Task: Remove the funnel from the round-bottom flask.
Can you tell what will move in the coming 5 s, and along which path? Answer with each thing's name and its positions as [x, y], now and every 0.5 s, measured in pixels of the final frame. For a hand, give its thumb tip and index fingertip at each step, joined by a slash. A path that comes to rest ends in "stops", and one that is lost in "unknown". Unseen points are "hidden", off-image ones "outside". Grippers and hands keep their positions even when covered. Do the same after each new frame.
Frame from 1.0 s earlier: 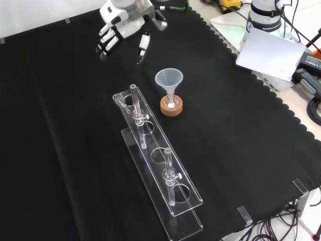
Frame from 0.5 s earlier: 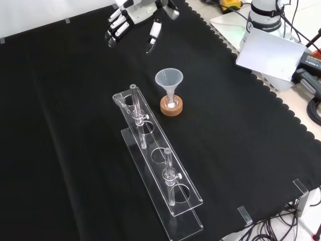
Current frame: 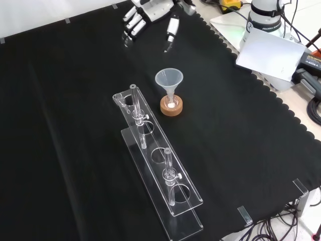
white five-fingered robot hand: [165, 52]/[127, 46] [187, 56]/[143, 52] [195, 65]/[149, 61] [199, 72]/[152, 72] [199, 78]/[153, 80] [197, 81]/[153, 84] [194, 85]/[150, 89] [190, 87]/[147, 90] [188, 86]/[149, 90] [184, 87]/[149, 88] [183, 85]/[150, 86]

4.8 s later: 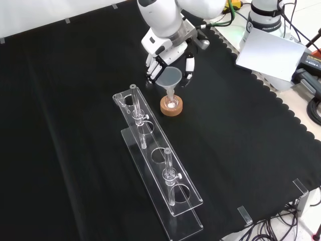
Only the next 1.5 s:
translucent plastic funnel: [169, 81] [169, 78] [170, 72] [173, 62]
white five-fingered robot hand: [183, 86]/[149, 87] [183, 84]/[150, 84] [183, 79]/[150, 79] [186, 71]/[152, 69]

